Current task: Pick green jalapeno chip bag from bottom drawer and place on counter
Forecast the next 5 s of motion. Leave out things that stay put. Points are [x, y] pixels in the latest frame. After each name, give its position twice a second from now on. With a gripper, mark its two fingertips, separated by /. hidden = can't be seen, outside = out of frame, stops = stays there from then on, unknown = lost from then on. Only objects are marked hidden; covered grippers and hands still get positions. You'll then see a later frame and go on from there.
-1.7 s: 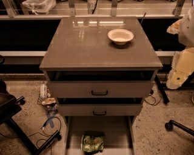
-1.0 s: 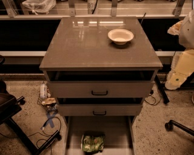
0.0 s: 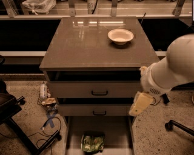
robot gripper: [132, 114]/[141, 69] [121, 123]/[132, 82] [115, 127]/[128, 89] [114, 129]/[127, 91] [109, 135]/[122, 100] [103, 144]/[115, 111] [97, 149]/[109, 119] [94, 152]/[106, 124] [95, 150]/[107, 123] [96, 147]/[107, 123] [98, 148]/[108, 125]

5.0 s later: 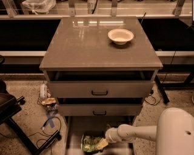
green jalapeno chip bag: [93, 143] [93, 143] [92, 145] [92, 145] [92, 145] [91, 145] [91, 146] [94, 141] [96, 136] [98, 130] [100, 124]
robot gripper: [98, 148]/[108, 125] [96, 152]/[106, 130] [94, 152]/[102, 136] [94, 150]/[99, 139] [93, 149]/[98, 140] [93, 149]/[98, 140] [94, 147]/[97, 141] [98, 143]/[101, 137] [100, 137]/[103, 132] [102, 131]/[105, 126] [103, 126]/[107, 120]

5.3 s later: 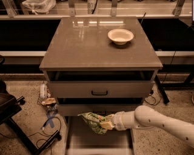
green jalapeno chip bag: [95, 122] [90, 111] [85, 88] [78, 72] [71, 56] [66, 45] [64, 41] [61, 41] [58, 41] [58, 43] [61, 50]
robot gripper: [100, 124]/[104, 118] [96, 113]/[100, 107] [91, 91]/[96, 84] [84, 75]/[90, 68] [78, 59]/[84, 52] [73, 48]/[80, 41] [71, 45]/[77, 37] [68, 45]/[74, 37] [65, 45]/[70, 37] [63, 46]/[71, 36] [58, 50]/[72, 33]

